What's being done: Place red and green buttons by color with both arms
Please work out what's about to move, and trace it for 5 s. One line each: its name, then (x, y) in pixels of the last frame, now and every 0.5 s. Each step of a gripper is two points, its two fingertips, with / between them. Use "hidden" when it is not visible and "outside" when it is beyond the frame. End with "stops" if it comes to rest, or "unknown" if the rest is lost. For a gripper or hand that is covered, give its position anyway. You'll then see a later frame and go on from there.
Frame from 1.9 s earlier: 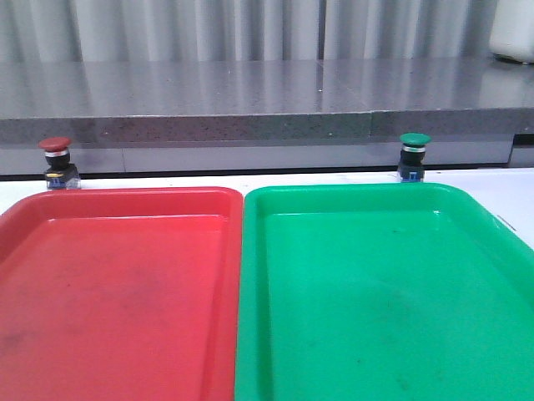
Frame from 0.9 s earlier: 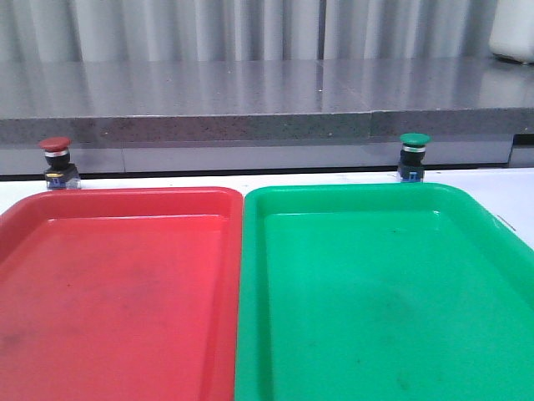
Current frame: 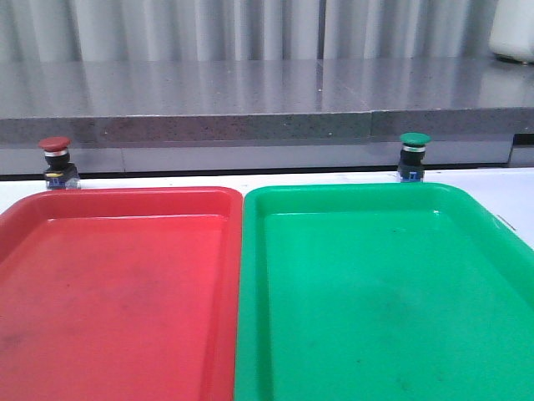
red push button: (59, 165) (59, 165) (59, 165) (53, 151) (36, 115) (20, 80) (20, 95) (28, 179) (45, 232) (52, 254) (52, 254)
robot's left gripper: outside outside outside/(39, 92) (37, 163)/(82, 162) (54, 165)/(79, 164) (6, 71)/(36, 70) (6, 93)/(42, 94) (27, 181)/(62, 184) (59, 227)/(90, 231) (69, 251)/(100, 255) (51, 210)/(103, 214)

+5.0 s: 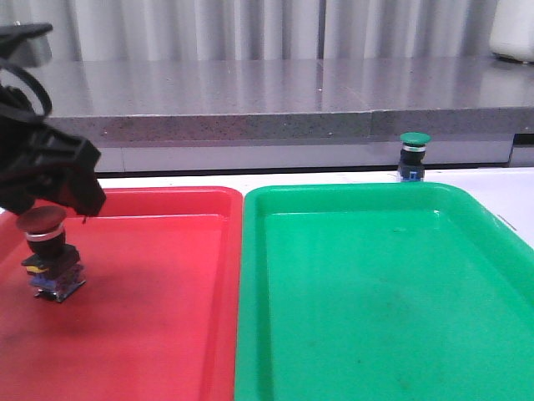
green push button: (413, 159) (413, 159) (413, 159) (413, 159) (413, 159) (413, 159) (413, 159) (415, 152) (423, 122) (425, 132) (421, 175)
robot's left gripper: (51, 210)/(103, 214) outside outside outside outside stops
robot's right gripper: outside outside outside outside outside (504, 30)/outside (401, 103)/(442, 100) (389, 155)/(425, 153) (394, 142)/(420, 141) (407, 78)/(436, 78) (384, 145)/(416, 141)

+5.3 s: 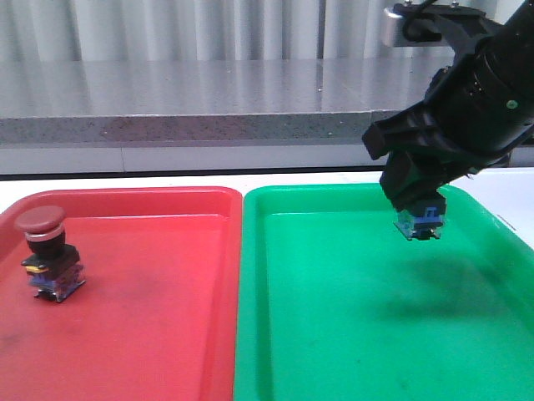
green push button: (420, 199) (414, 214) (409, 229) stops
robot's right gripper: (382, 193)/(414, 188) (366, 237)/(401, 230) (372, 185)/(429, 176) (467, 66)/outside outside outside outside outside stops

